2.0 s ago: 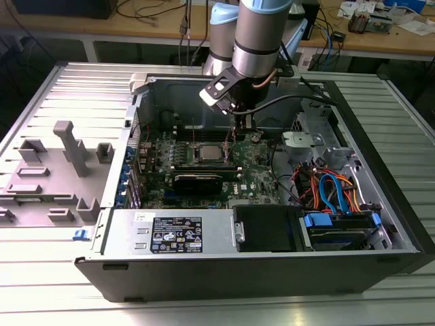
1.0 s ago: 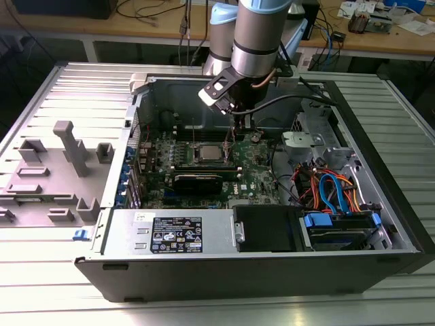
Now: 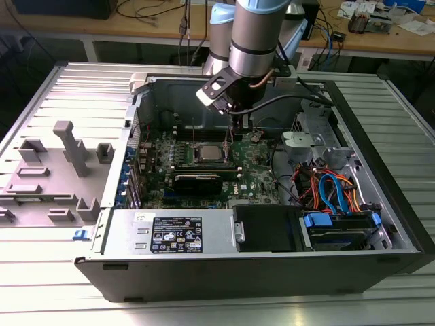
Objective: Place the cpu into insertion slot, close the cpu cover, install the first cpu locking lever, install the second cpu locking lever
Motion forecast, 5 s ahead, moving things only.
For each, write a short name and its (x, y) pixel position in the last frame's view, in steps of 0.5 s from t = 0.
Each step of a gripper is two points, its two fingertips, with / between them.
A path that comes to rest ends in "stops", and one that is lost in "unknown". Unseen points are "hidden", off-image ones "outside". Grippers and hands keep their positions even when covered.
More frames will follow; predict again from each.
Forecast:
metal CPU socket cover: (228, 143) (227, 143) (227, 143) (227, 143) (227, 143) (224, 145) (218, 148) (213, 151) stops
gripper: (236, 139)/(236, 139) (236, 139)/(236, 139) (235, 139)/(235, 139) (235, 139)/(235, 139) (234, 139)/(234, 139) (234, 139)/(234, 139) (233, 139)/(233, 139) (233, 139)/(233, 139) (232, 139)/(232, 139) (227, 140)/(227, 140) (223, 141)/(223, 140)

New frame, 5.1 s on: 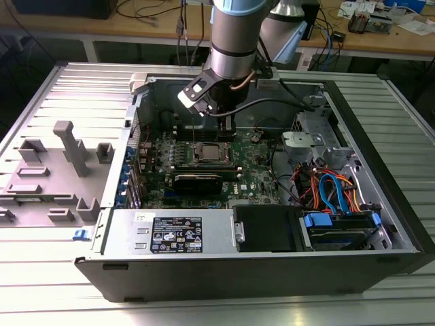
gripper: (221, 141)/(221, 140) (214, 142)/(214, 142) (213, 142)/(213, 142) (213, 143)/(213, 142) (213, 143)/(213, 142) (212, 143)/(212, 143) (209, 144)/(209, 144) stops

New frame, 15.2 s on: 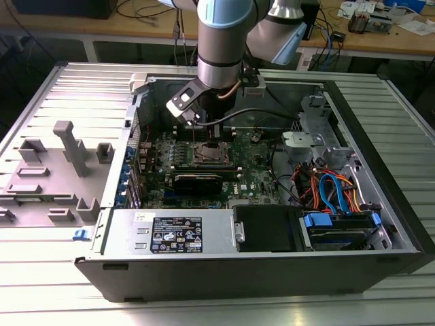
gripper: (212, 147)/(212, 146) (213, 146)/(212, 146) (212, 146)/(212, 146) (212, 146)/(212, 146) (213, 145)/(213, 145) (213, 144)/(213, 143) (213, 143)/(213, 143) (213, 143)/(213, 143) (213, 143)/(213, 143) (213, 141)/(213, 140) (213, 137)/(213, 137)

